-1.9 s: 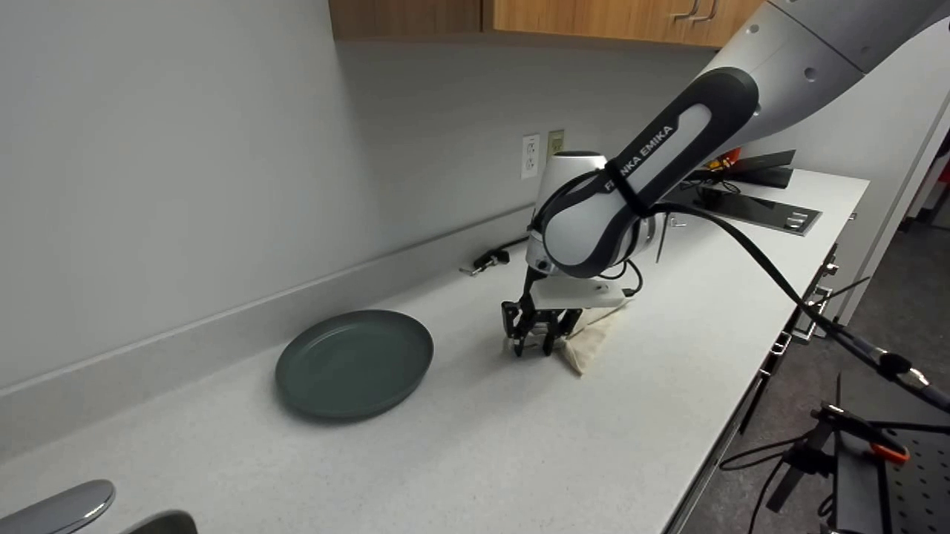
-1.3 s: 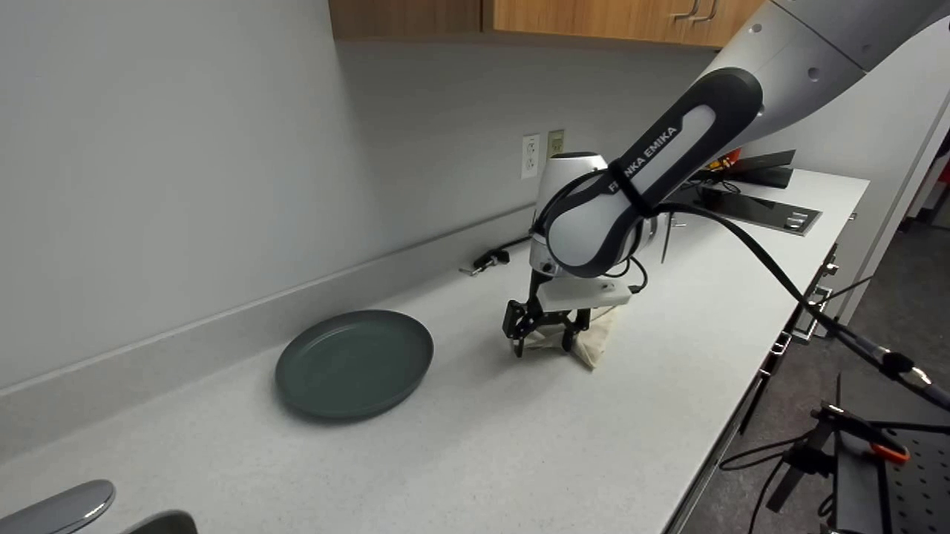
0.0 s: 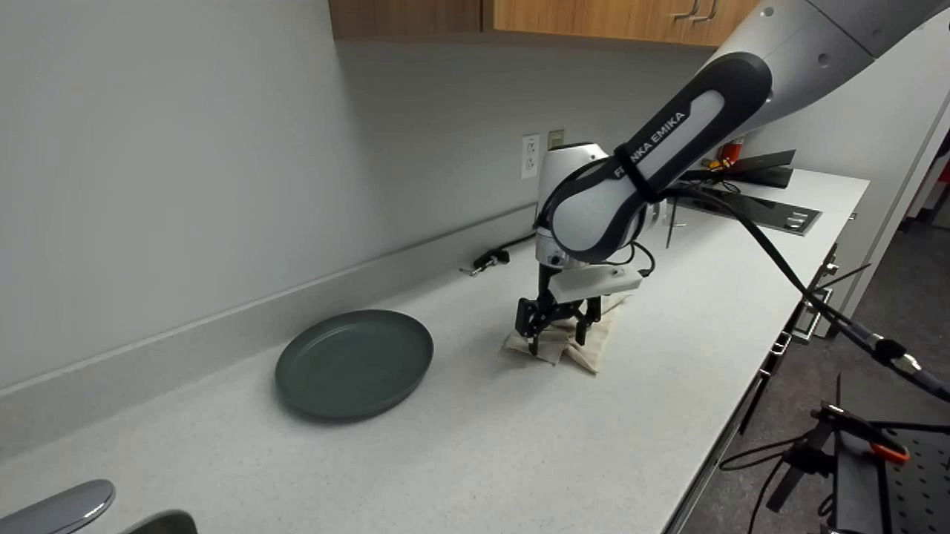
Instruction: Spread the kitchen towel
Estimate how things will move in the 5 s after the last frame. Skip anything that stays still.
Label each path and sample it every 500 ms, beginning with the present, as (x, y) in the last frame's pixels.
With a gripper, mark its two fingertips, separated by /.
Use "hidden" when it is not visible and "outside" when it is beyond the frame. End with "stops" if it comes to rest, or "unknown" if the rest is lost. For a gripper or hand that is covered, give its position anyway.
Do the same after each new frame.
stained beige kitchen towel: (570, 331) (569, 331) (568, 331) (566, 332) (565, 333) (567, 328) (567, 330) (566, 332) (569, 332) (585, 318) (608, 293)
gripper: (579, 343)/(536, 352) (565, 339)/(522, 346) (555, 345)/(523, 349) (541, 349)/(534, 350) (549, 345)/(532, 348) (561, 338)/(522, 345) (560, 337)/(517, 345) (549, 347)/(526, 351) (539, 349)/(536, 350) (582, 325)/(580, 327) (613, 261)/(612, 263)

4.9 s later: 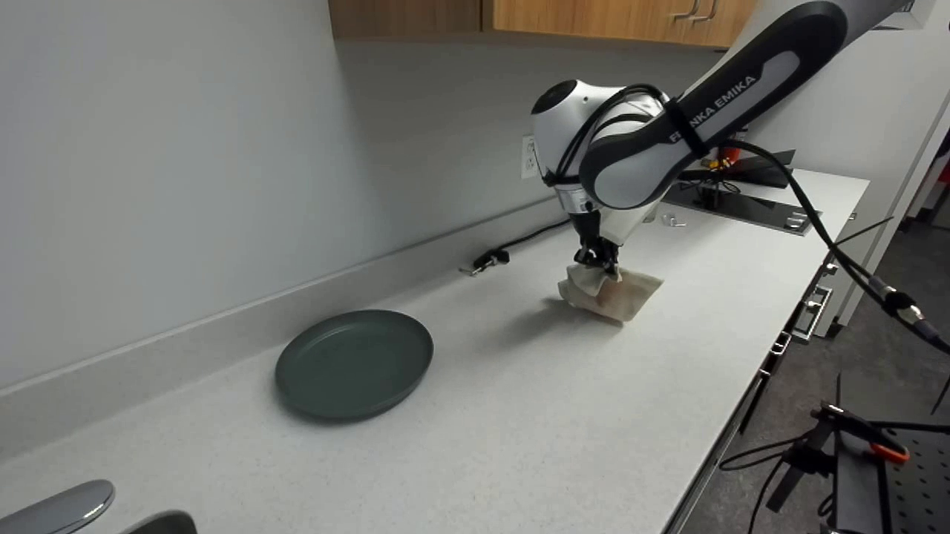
stained beige kitchen towel: (609, 294) (606, 291) (612, 314) (617, 336) (617, 341) (617, 343) (617, 343) (618, 343) (612, 341) (592, 339) (580, 340)
gripper: (613, 267)/(612, 269) (603, 260)/(603, 263) (617, 308)/(617, 310) (634, 333)/(638, 346) (642, 331)/(657, 369) (619, 301)/(623, 343) (610, 289)/(605, 323) (611, 301)/(606, 317) (589, 315)/(589, 316) (547, 326)/(547, 328) (551, 352)/(547, 364)

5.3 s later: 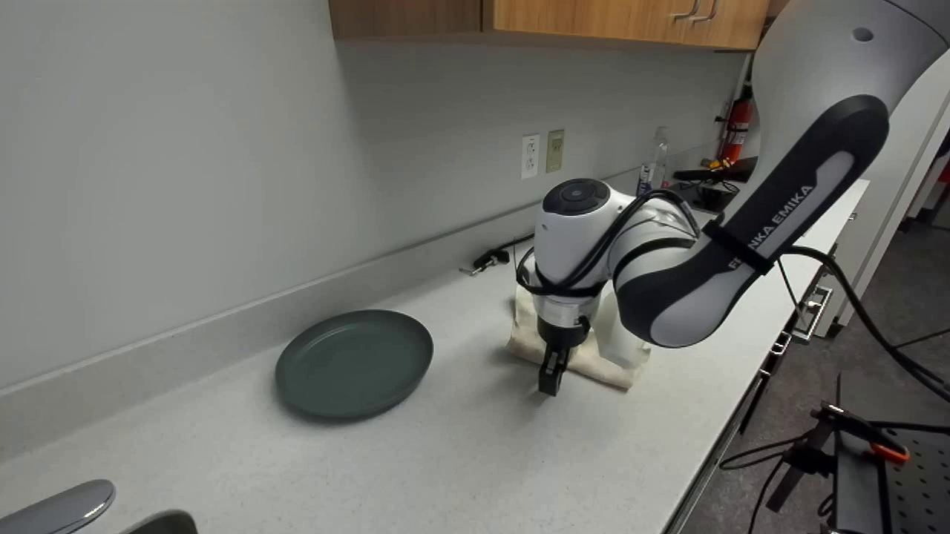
stained beige kitchen towel: (576, 341) (574, 341) (573, 341) (573, 341) (572, 341) (571, 342) (570, 343) (571, 345) (574, 357) (578, 377) (577, 387)
gripper: (561, 360)/(552, 388) (582, 348)/(569, 389) (595, 314)/(593, 354) (581, 314)/(581, 347) (580, 319)/(578, 346) (582, 331)/(582, 341) (576, 340)/(576, 341) (577, 354)/(577, 355) (592, 385)/(592, 386) (599, 414)/(600, 415) (602, 414)/(609, 436)

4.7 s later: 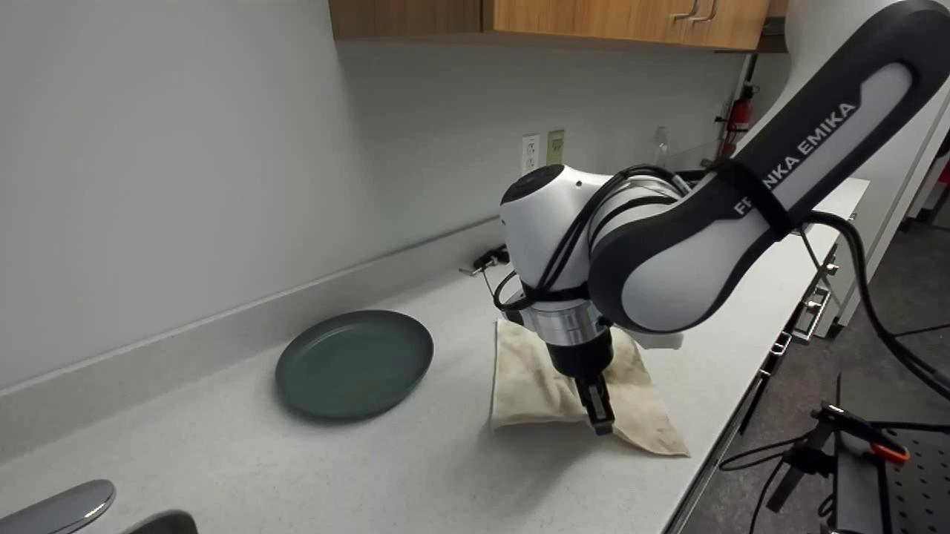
gripper: (601, 423)/(603, 427) (605, 398)/(615, 433) (596, 354)/(602, 394) (582, 341)/(581, 352) (592, 325)/(592, 325) (609, 324)/(609, 325) (617, 333)/(617, 333) (623, 330)/(623, 330) (629, 323)/(629, 324) (628, 322)/(628, 323) (622, 305)/(622, 306)

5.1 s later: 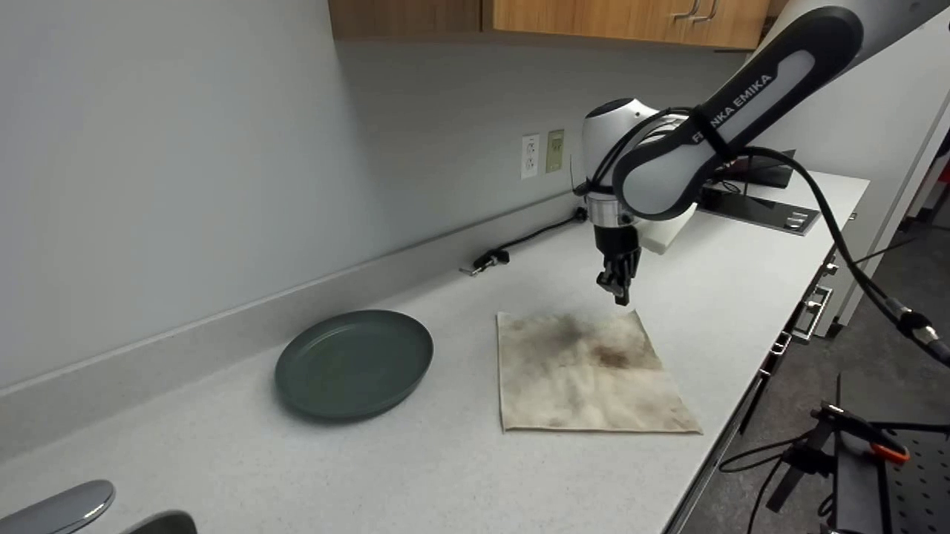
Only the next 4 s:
gripper: (623, 302)/(623, 302) (640, 306)/(640, 307) (651, 308)/(651, 309) (645, 306)/(645, 306) (616, 297)/(615, 300) (610, 275)/(602, 292) (613, 265)/(598, 285) (613, 265)/(598, 286) unknown

